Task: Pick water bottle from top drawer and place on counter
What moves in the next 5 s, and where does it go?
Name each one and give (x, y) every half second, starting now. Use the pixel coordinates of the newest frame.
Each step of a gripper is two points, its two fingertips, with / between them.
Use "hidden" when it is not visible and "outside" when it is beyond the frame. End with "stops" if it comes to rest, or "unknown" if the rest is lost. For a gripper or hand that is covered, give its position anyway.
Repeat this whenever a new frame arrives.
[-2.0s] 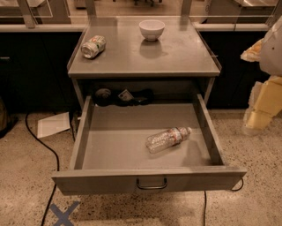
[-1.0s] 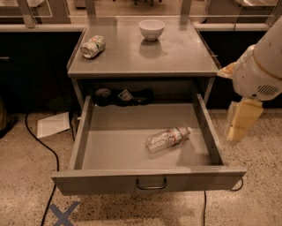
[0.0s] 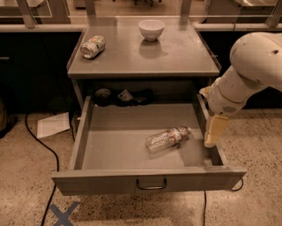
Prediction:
robot gripper with yellow fingers: (200, 91)/(208, 146) (178, 94)/(187, 146) (167, 99)/(177, 149) (160, 104)/(172, 152) (154, 110)/(167, 156) (160, 109)/(171, 153) (165, 108)/(176, 151) (160, 114)/(168, 157) (156, 117)/(163, 159) (155, 124)/(160, 153) (155, 129)/(157, 147)

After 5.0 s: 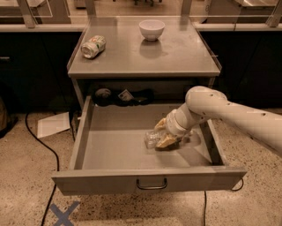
clear plastic water bottle: (167, 137) (167, 133) (167, 116) (166, 90) (165, 58) (165, 38) (164, 38) (162, 39) (158, 45) (154, 54) (152, 60)
robot gripper with yellow fingers: (155, 129)/(157, 147) (154, 126)/(157, 143) (152, 107)/(156, 126) (151, 79)/(155, 101) (150, 47)/(155, 70) (149, 28)/(155, 51) (149, 27)/(155, 50) (147, 31)/(152, 51) (144, 38)/(148, 56) (141, 46)/(144, 63) (138, 51)/(141, 68)

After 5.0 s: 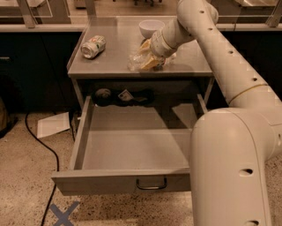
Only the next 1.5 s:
robot gripper with yellow fingers: (138, 51)/(141, 68) (138, 51)/(141, 68) (138, 51)/(141, 68) (139, 41)/(147, 80)

